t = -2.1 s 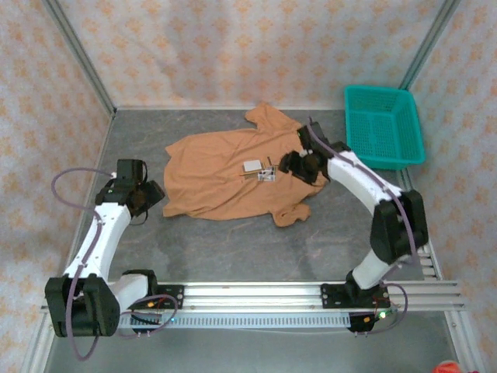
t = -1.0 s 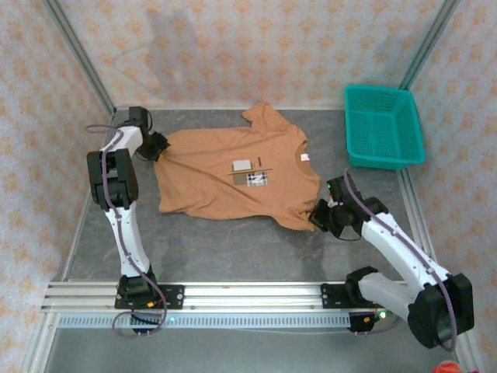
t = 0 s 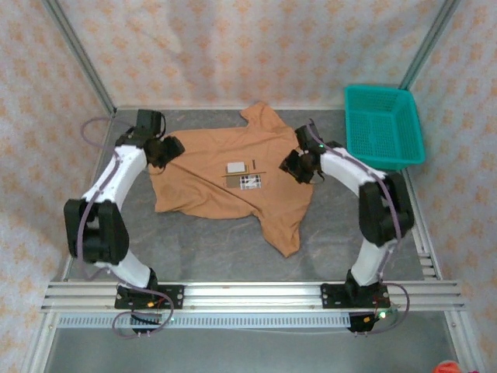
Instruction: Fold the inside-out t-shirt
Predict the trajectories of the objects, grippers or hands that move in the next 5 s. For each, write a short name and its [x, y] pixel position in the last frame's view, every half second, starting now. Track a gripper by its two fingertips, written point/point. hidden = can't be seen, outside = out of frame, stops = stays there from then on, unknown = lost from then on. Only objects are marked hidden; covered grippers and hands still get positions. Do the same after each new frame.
orange t-shirt: [238, 172] [243, 176] [247, 180] [252, 183] [249, 184] [249, 187] [250, 188] [251, 188] [250, 184] [247, 164] [245, 156]
robot's left gripper: [168, 158]/[178, 151] [166, 206]/[174, 198] [148, 199]/[158, 190] [153, 216]/[162, 208] [153, 208]/[153, 208] [154, 222]/[155, 221] [140, 211]/[149, 201] [151, 236]/[162, 224] [155, 218]/[155, 217] [155, 184]/[155, 184] [150, 187]/[151, 187]
robot's right gripper: [284, 170]/[292, 176] [308, 179]/[315, 185] [307, 172]/[315, 178] [294, 169]/[302, 174] [290, 179]/[297, 184] [294, 172]/[302, 178] [289, 181]/[304, 187] [289, 207]/[305, 213] [288, 182]/[302, 190] [278, 140]/[291, 148] [297, 179]/[306, 184]

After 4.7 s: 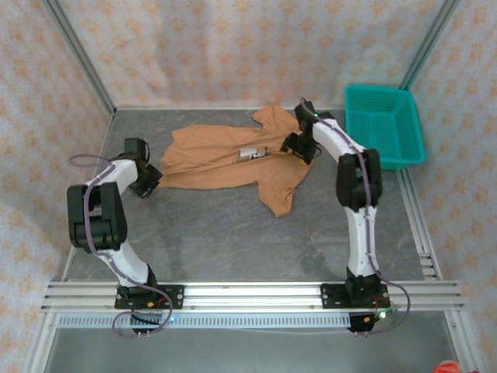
robot's left gripper: [153, 186]/[153, 186] [152, 194]/[152, 194] [149, 200]/[157, 193] [152, 194]/[160, 185] [144, 190]/[152, 180] [160, 221]/[169, 212] [161, 220]/[169, 212] [166, 211]/[174, 202] [165, 202]/[165, 202] [166, 192]/[167, 192] [167, 195]/[168, 194]
robot's right gripper: [285, 153]/[299, 161] [291, 198]/[298, 202] [288, 200]/[288, 200] [296, 194]/[296, 194] [315, 196]/[315, 196] [313, 196]/[313, 196] [310, 198]/[311, 198] [309, 198]/[309, 198] [302, 190]/[302, 190] [264, 160]/[273, 165] [275, 167]/[279, 169]

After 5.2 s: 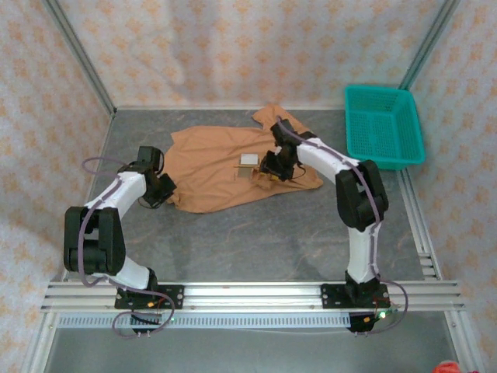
orange t-shirt: [240, 161] [240, 161] [240, 161] [240, 161] [240, 161] [233, 147] [228, 148] [227, 162] [223, 156] [233, 166] [235, 162]
robot's left gripper: [168, 196]/[168, 195] [168, 196]/[169, 195] [169, 195]/[169, 195] [169, 195]/[169, 195] [169, 195]/[169, 195] [148, 165]/[149, 165] [105, 124]/[105, 123] [124, 152]/[124, 151] [124, 142]/[125, 141] [173, 162]/[173, 161] [172, 154]/[181, 146]
robot's right gripper: [263, 173]/[272, 177] [232, 187]/[238, 188] [260, 166]/[266, 166] [263, 173]/[269, 172] [266, 176]/[268, 176] [277, 138]/[277, 138] [333, 87]/[333, 87] [311, 138]/[311, 138] [322, 123]/[322, 123] [311, 156]/[311, 156] [310, 146]/[310, 146]

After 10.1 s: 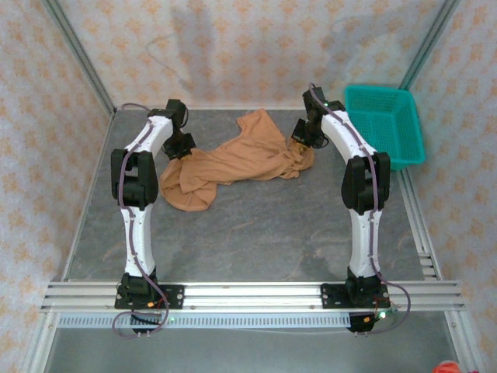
orange t-shirt: [235, 161] [231, 143] [227, 125] [243, 116] [239, 150] [242, 162] [248, 166] [254, 170] [248, 165] stops
robot's left gripper: [186, 157]/[186, 156] [179, 130]/[180, 130] [137, 93]/[138, 92] [85, 59]/[85, 59] [104, 61]/[104, 60] [177, 119]/[178, 118] [175, 132]/[191, 120] [187, 182]/[201, 172] [168, 173]/[182, 162] [157, 204]/[173, 192] [156, 213]/[167, 202]
robot's right gripper: [301, 143]/[301, 143] [302, 138]/[302, 138] [323, 77]/[323, 77] [367, 50]/[367, 51] [359, 48]/[359, 48] [289, 100]/[295, 104] [288, 126]/[299, 134] [295, 178]/[306, 185] [293, 165]/[307, 173] [299, 214]/[309, 219] [296, 213]/[305, 218]

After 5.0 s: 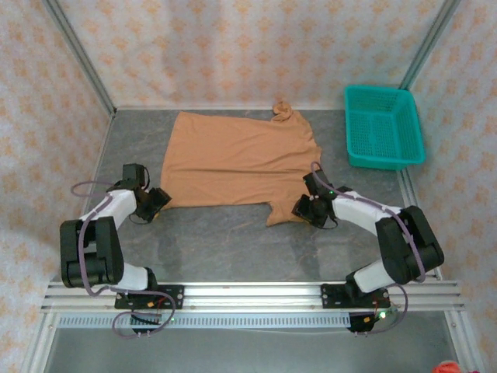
orange t-shirt: [246, 163] [246, 165] [245, 165] [246, 165] [246, 165] [246, 165] [249, 168] [252, 172] stops
robot's left gripper: [157, 212]/[166, 202] [160, 206]/[160, 205] [157, 204]/[158, 204] [165, 203]/[165, 203] [167, 203]/[167, 203] [167, 203]/[167, 203] [165, 202]/[165, 201] [163, 200]/[164, 200] [162, 201]/[163, 201] [161, 204]/[162, 204] [150, 206]/[151, 206]
robot's right gripper: [297, 213]/[305, 218] [304, 215]/[304, 215] [302, 202]/[302, 202] [286, 180]/[300, 184] [300, 209]/[305, 211] [291, 207]/[291, 207] [310, 231]/[312, 232] [308, 231]/[317, 237] [304, 249]/[312, 252] [306, 250]/[306, 251] [315, 238]/[315, 238]

